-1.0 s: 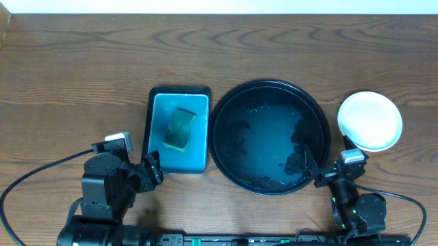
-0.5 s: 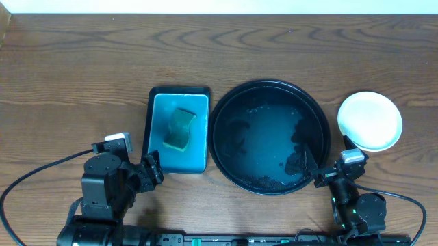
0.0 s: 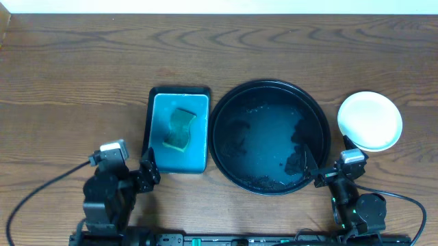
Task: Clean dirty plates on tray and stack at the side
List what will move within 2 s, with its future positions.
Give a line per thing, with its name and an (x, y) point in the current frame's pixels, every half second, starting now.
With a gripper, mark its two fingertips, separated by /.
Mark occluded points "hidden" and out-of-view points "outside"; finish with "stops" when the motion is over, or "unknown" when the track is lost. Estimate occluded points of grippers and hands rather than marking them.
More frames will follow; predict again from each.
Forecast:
robot's left gripper: (122, 156)/(151, 150) (123, 139)/(150, 136) (127, 140)/(156, 141) stops

